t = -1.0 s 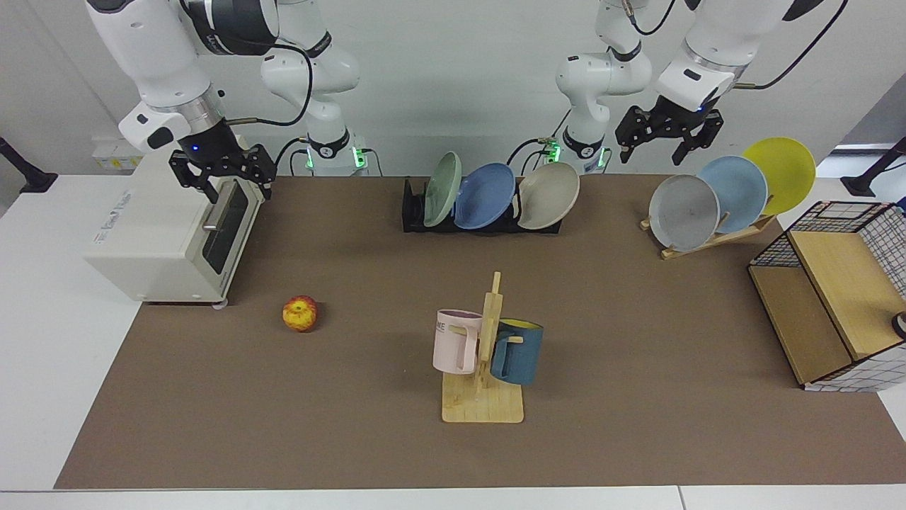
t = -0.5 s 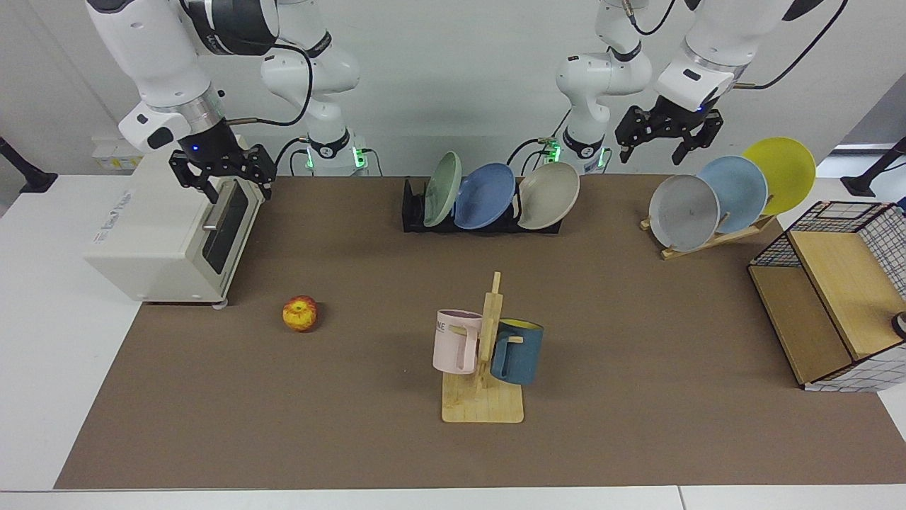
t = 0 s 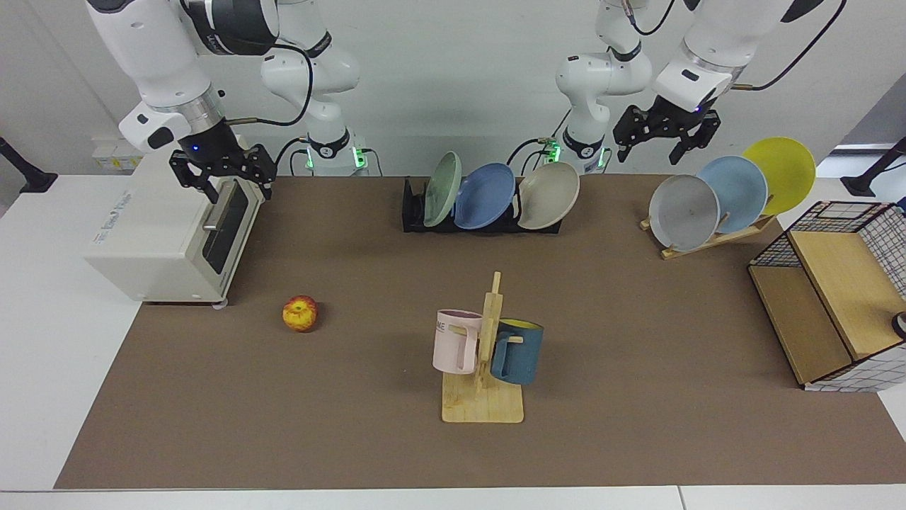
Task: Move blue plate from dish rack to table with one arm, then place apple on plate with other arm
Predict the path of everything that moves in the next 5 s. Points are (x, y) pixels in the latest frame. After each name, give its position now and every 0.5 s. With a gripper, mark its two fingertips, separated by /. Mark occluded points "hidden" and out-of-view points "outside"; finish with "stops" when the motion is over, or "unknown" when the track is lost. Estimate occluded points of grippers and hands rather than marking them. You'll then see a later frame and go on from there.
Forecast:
blue plate: (484, 195) (484, 195) (484, 195) (484, 195) (480, 190) (503, 200) (504, 235) (486, 268) (463, 279) (452, 282) (453, 283)
red-yellow apple: (299, 313) (299, 313) (299, 313) (299, 313) (299, 313) (299, 313) (299, 313) (298, 314) (291, 319) (295, 314) (356, 294)
left gripper: (214, 201)/(269, 197) (211, 204)/(268, 200) (230, 253)/(287, 246) (250, 298)/(300, 293) (270, 318)/(316, 313) (275, 322)/(319, 319) (277, 324)/(321, 321) (280, 325)/(317, 322) (275, 329)/(311, 326) (279, 325)/(316, 320) (340, 305)/(377, 301)
right gripper: (620, 162)/(672, 164) (588, 162)/(635, 168) (520, 179)/(563, 190) (491, 184)/(520, 195) (498, 180)/(508, 186) (523, 186)/(531, 192) (530, 222)/(535, 228) (514, 255)/(517, 262) (493, 259)/(498, 267) (484, 258)/(501, 265) (522, 238)/(548, 245)

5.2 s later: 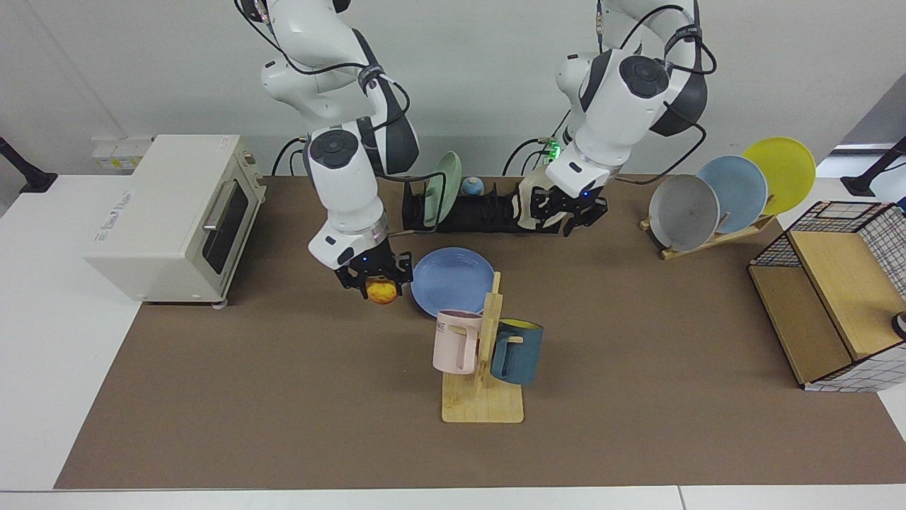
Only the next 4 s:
red-yellow apple: (381, 288) (435, 269) (450, 275) stops
left gripper: (365, 297)/(401, 295) (418, 279)/(453, 276) (433, 285)/(468, 282) (439, 284)/(472, 282) (435, 283)/(473, 281) (421, 285)/(466, 284) (366, 288)/(414, 286) (282, 268)/(333, 264) (235, 242)/(289, 238)
right gripper: (538, 229)/(566, 235) (560, 211)/(606, 215) (590, 199)/(642, 202) (609, 194)/(662, 196) (634, 185)/(688, 188) (637, 184)/(692, 188) (638, 180)/(694, 184) stops

